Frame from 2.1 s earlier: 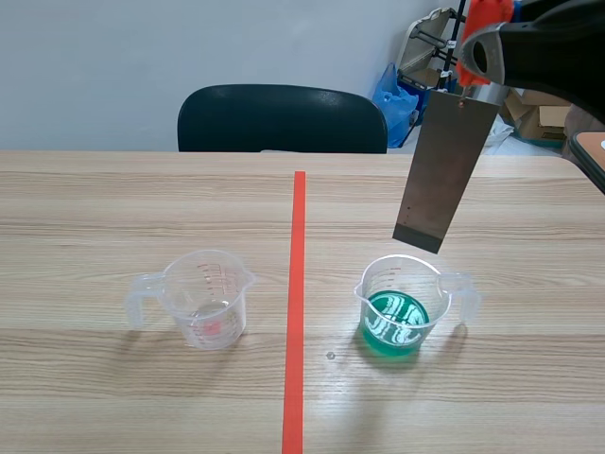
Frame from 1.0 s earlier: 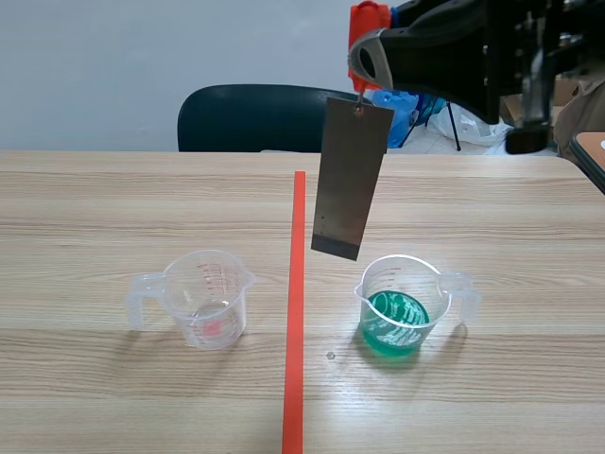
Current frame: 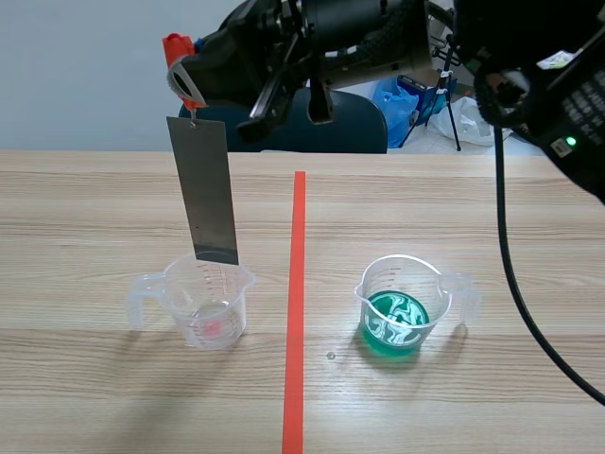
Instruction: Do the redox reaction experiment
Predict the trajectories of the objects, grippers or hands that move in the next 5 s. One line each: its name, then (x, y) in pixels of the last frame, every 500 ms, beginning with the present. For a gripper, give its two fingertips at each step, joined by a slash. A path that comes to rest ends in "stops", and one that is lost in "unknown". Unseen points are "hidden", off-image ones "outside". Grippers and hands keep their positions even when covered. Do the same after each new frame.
metal strip with red clip: (199, 160) (178, 159) (176, 160) (175, 162) (174, 164) (171, 161) (172, 161) (172, 160) stops
robot's right gripper: (183, 75)/(184, 74) (154, 77)/(155, 76) (150, 75)/(151, 74) (150, 82)/(152, 80) (150, 80)/(151, 79) (148, 78)/(149, 77) (148, 78)/(149, 77) (146, 75)/(147, 74) stops

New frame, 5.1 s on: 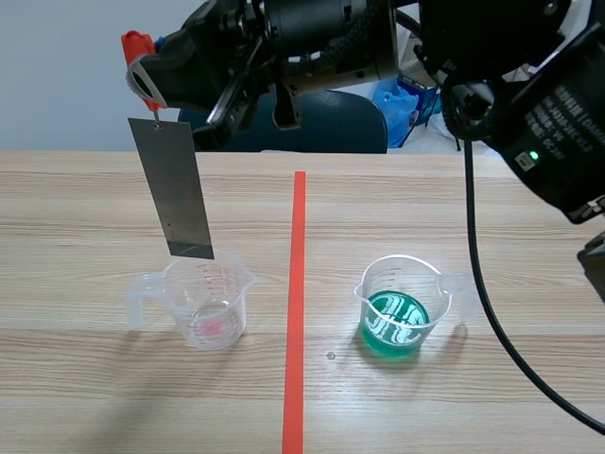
metal strip with red clip: (168, 157) (188, 192) (197, 216) (199, 242) (201, 254) (204, 255) (208, 251) (207, 249) (205, 248) (194, 277) hidden
robot's right gripper: (144, 74)/(145, 73) (171, 123)/(172, 122) (177, 153)/(178, 152) (176, 182)/(177, 181) (180, 199)/(181, 197) (184, 201)/(184, 200) (171, 220)/(196, 183) (136, 232)/(188, 164) (123, 248)/(181, 182) (71, 265)/(143, 183) (103, 279)/(167, 197)

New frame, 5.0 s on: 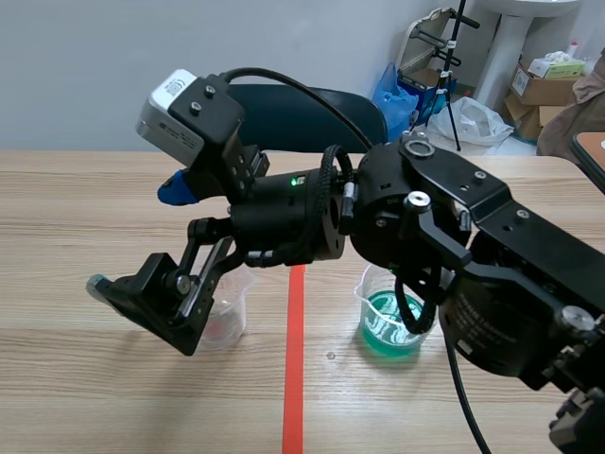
robot's right gripper: (103, 279)/(167, 197) (104, 279)/(168, 197) (101, 275)/(165, 194) (101, 275)/(165, 194) (101, 275)/(165, 194) (101, 275)/(165, 194) (101, 275)/(165, 194) (101, 275)/(165, 194) (180, 224)/(239, 160) (304, 201)/(374, 129) (407, 239)/(492, 162)

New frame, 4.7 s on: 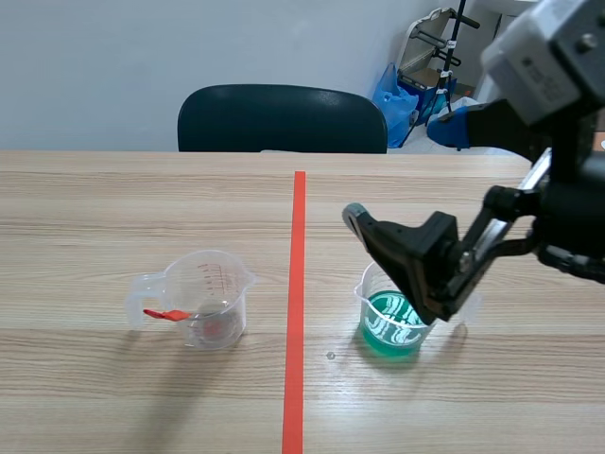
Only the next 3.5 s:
robot's right gripper: (358, 206)/(436, 132) (412, 282)/(493, 192) (423, 278)/(504, 184) (442, 266)/(526, 173) (448, 265)/(532, 173) stops

